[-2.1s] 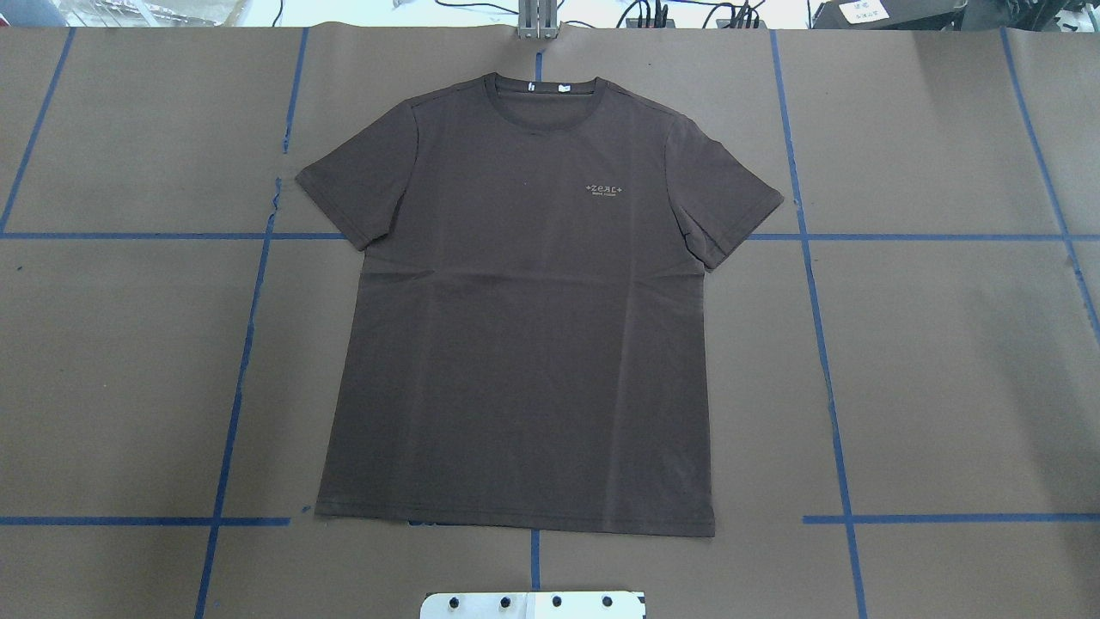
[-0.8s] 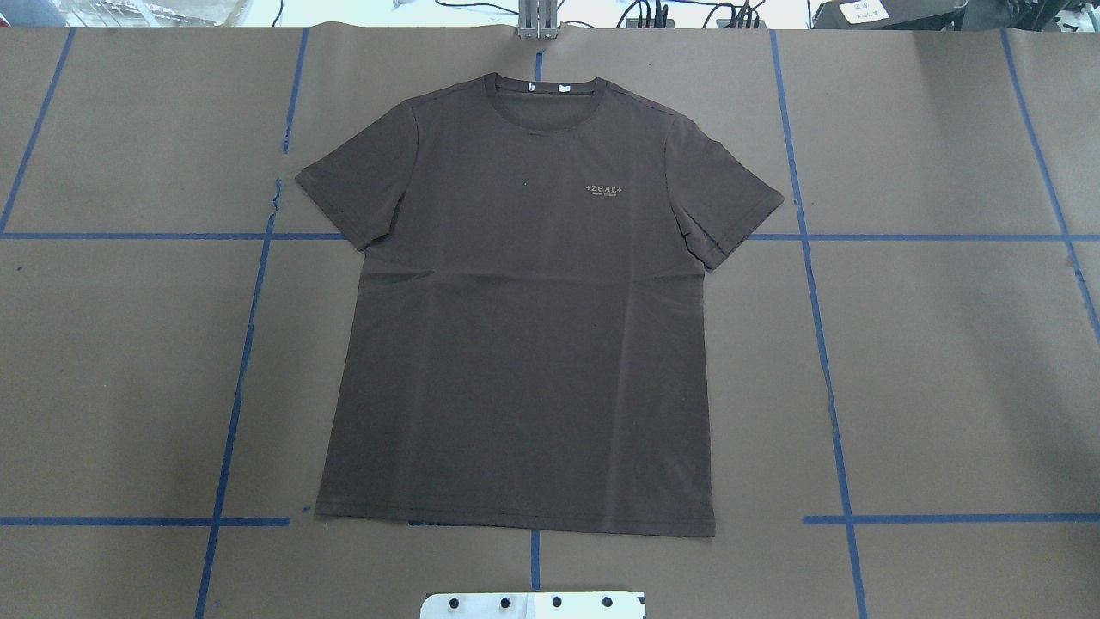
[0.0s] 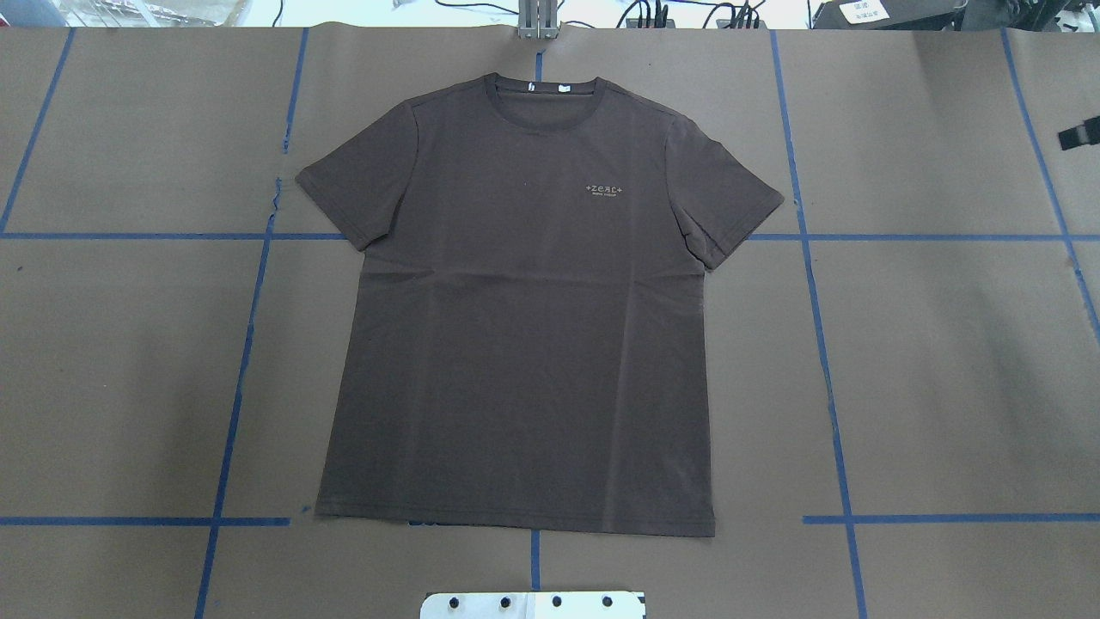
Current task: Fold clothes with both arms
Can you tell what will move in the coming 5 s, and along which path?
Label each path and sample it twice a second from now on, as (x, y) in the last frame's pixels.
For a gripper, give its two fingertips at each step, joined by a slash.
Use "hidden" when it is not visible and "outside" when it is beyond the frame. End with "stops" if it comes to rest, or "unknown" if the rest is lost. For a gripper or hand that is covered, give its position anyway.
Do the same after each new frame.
robot's left gripper: outside outside outside outside outside outside outside outside outside outside (110, 92)/(166, 108)
robot's right gripper: (944, 119)/(1004, 111) (754, 151)/(805, 152) (746, 183)/(786, 182) (743, 191)/(782, 190) (743, 195)/(780, 194) (754, 190)/(761, 190) (713, 159)/(713, 159) (643, 160)/(643, 160) (599, 162)/(630, 163) (641, 114)/(704, 114) (824, 81)/(886, 71)

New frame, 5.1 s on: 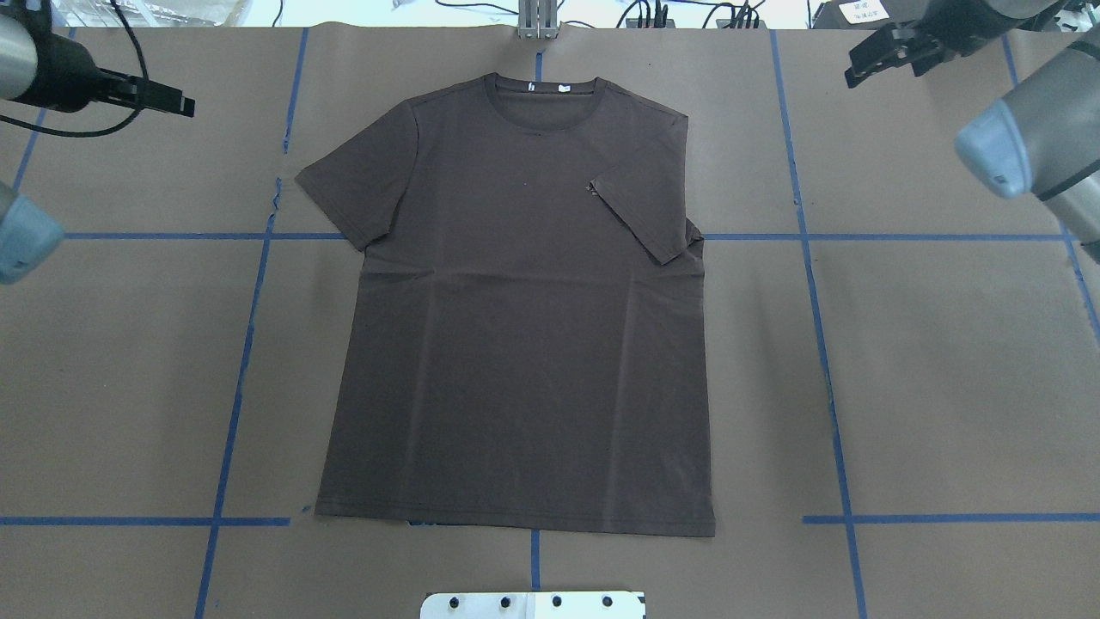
robot's left gripper: (137, 98)/(193, 109) (231, 127)/(272, 127) (283, 162)/(315, 161) (293, 175)/(323, 174) (292, 178)/(321, 177) (305, 178)/(314, 178) (321, 172)/(321, 172) (370, 149)/(370, 149) (424, 161)/(424, 161) (427, 165)/(432, 165) (394, 178)/(446, 180)
robot's right gripper: (854, 81)/(915, 70) (921, 89)/(981, 75) (925, 94)/(986, 80) (925, 95)/(986, 81) (926, 95)/(986, 81) (925, 95)/(986, 81) (926, 94)/(986, 80) (926, 94)/(987, 80) (925, 95)/(986, 81) (919, 92)/(980, 78) (845, 134)/(909, 132)

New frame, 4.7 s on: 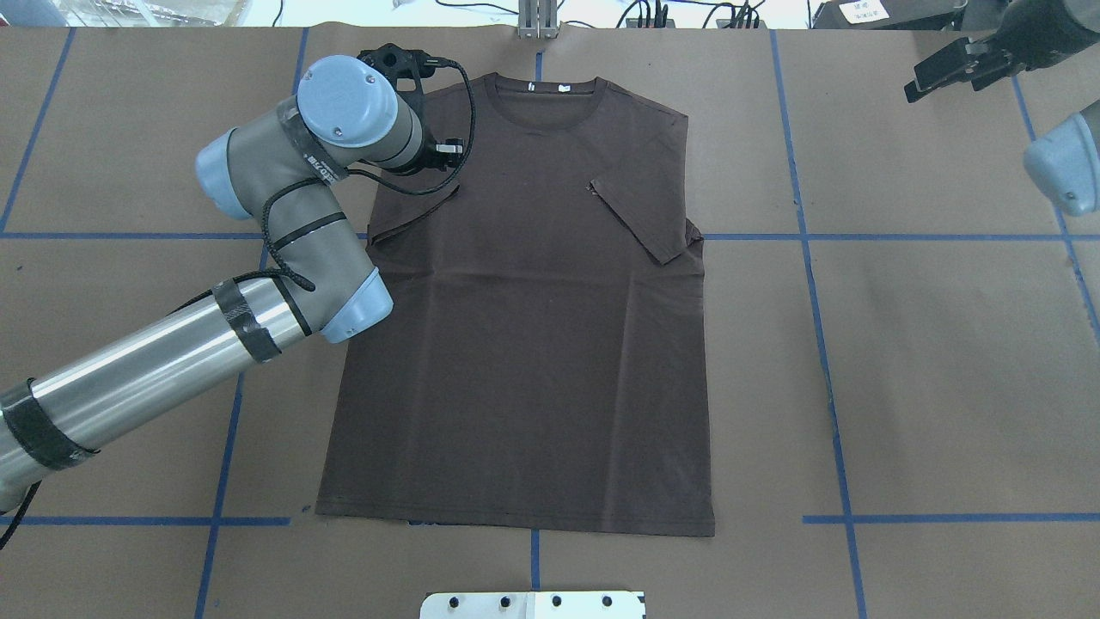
robot's left gripper: (419, 165)/(441, 165) (384, 190)/(445, 192) (367, 284)/(428, 287) (332, 425)/(394, 425) (319, 490)/(362, 488) (311, 495)/(349, 492) (322, 501)/(340, 500) (332, 502)/(333, 502) (339, 502)/(341, 502) stops
robot's right gripper: (907, 96)/(969, 85) (806, 175)/(872, 178) (709, 346)/(778, 361) (682, 466)/(751, 483) (683, 476)/(752, 492) (683, 476)/(753, 492) (684, 476)/(754, 492) (684, 479)/(754, 495) (689, 504)/(759, 514) (685, 516)/(738, 524) (683, 520)/(727, 527)

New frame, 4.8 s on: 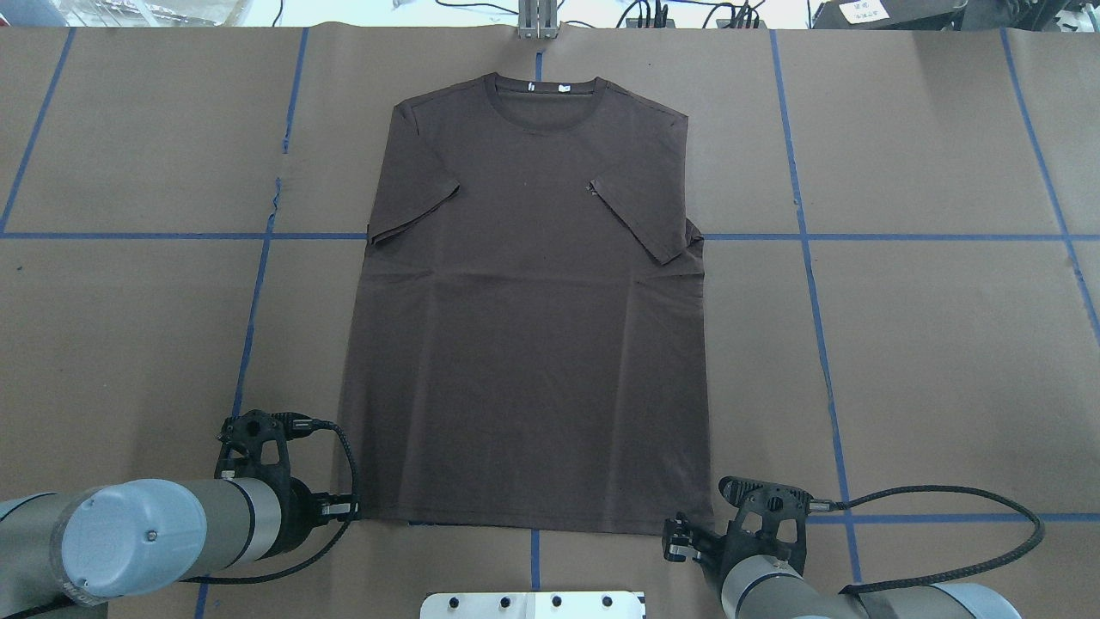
dark brown T-shirt: (528, 313) (528, 313) (528, 313) (528, 313) (528, 316) (525, 349) (518, 392) (511, 349) (512, 309) (510, 298) (502, 292)
robot's left gripper: (344, 503)/(346, 503) (345, 503)/(346, 503) (345, 503)/(346, 503) (345, 503)/(347, 503) (347, 503)/(348, 503) (337, 534)/(339, 534) (300, 558)/(302, 558) (294, 413)/(297, 413) (303, 277)/(306, 277) (332, 225)/(334, 225) (333, 216)/(335, 216)
robot's right gripper: (681, 519)/(729, 527) (687, 521)/(724, 526) (694, 521)/(721, 526) (696, 521)/(718, 524) (702, 520)/(704, 520) (722, 525)/(724, 525) (764, 543)/(766, 544) (710, 403)/(712, 403) (713, 260)/(715, 260) (674, 214)/(675, 214) (670, 213)/(671, 214)

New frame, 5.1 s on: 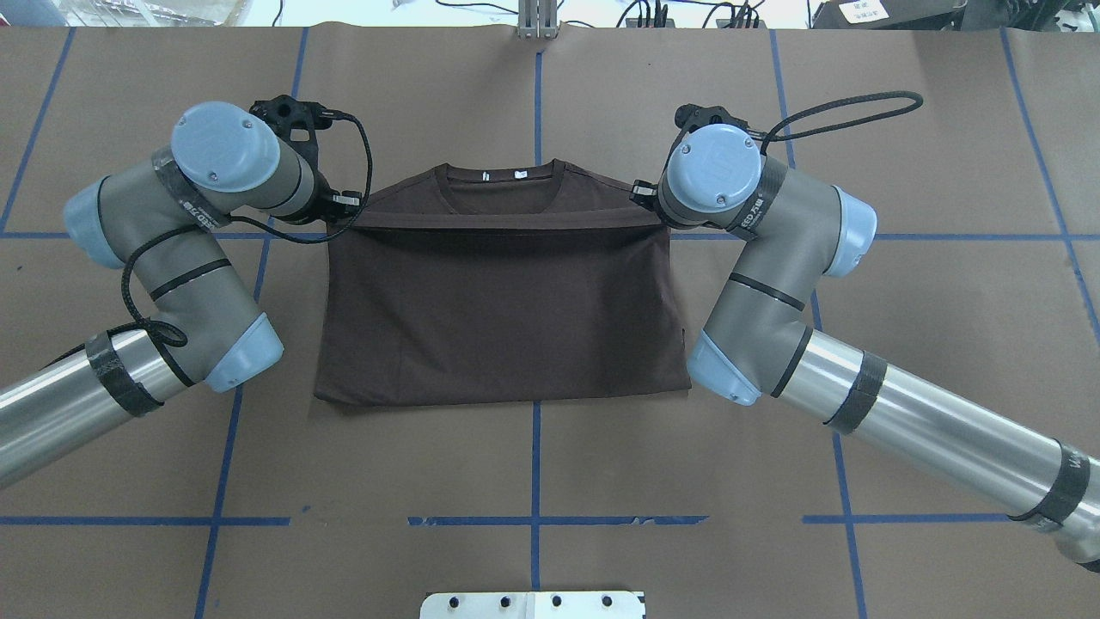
dark brown T-shirt: (500, 291) (500, 289) (500, 289) (500, 289) (500, 289) (500, 289) (499, 290) (471, 275) (440, 258) (428, 232) (408, 210)
robot's left gripper: (332, 215)/(334, 215) (334, 213)/(337, 213) (299, 217)/(355, 226) (290, 322)/(334, 322) (316, 372)/(343, 369) (320, 386)/(346, 384) (330, 391)/(336, 391) (293, 346)/(294, 346) (257, 201)/(258, 201) (294, 111)/(296, 111) (262, 102)/(263, 102)
robot's right gripper: (671, 214)/(673, 214) (671, 214)/(674, 215) (646, 195)/(699, 204) (649, 194)/(710, 203) (650, 195)/(712, 204) (653, 196)/(714, 205) (654, 197)/(715, 206) (655, 197)/(716, 206) (653, 196)/(714, 205) (648, 194)/(710, 204) (627, 213)/(688, 224)

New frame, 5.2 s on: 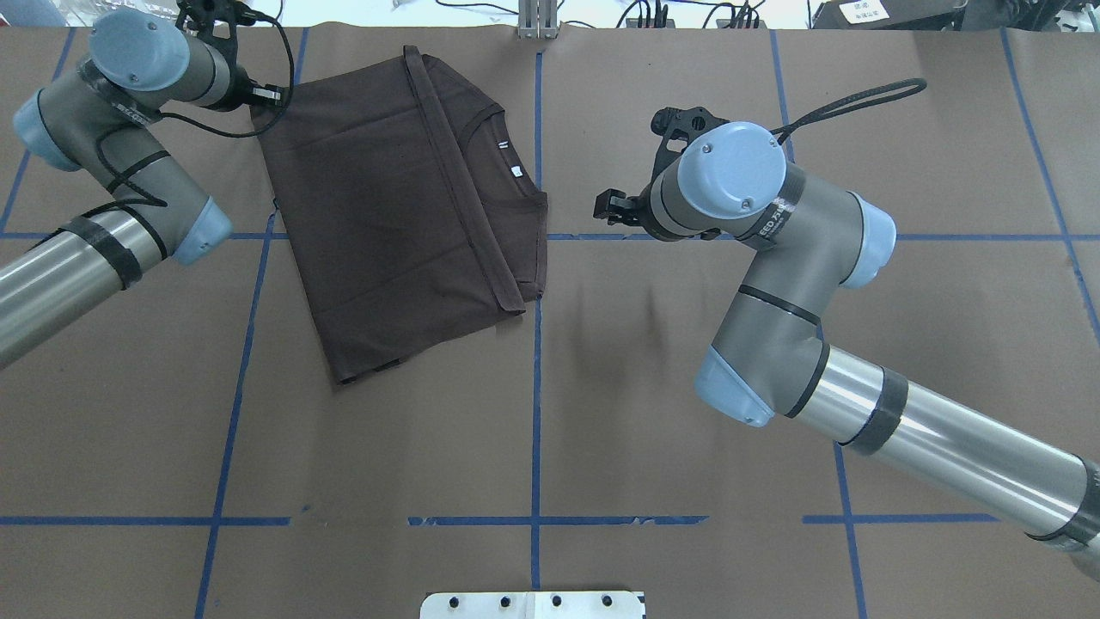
dark brown T-shirt: (399, 206) (399, 206) (399, 206) (399, 206) (399, 206) (399, 206) (399, 206) (399, 206) (405, 214) (460, 260) (516, 302)
robot's left gripper: (255, 100)/(269, 103) (229, 112)/(283, 124) (232, 115)/(287, 128) (232, 115)/(288, 128) stops
robot's right gripper: (612, 217)/(673, 229) (547, 200)/(594, 216) (523, 213)/(555, 223) (524, 221)/(555, 228) (523, 225)/(552, 232) (525, 229)/(549, 234) (529, 233)/(548, 237) (532, 230)/(532, 230) (542, 244)/(542, 244) (616, 346)/(617, 346) (668, 385)/(669, 385)

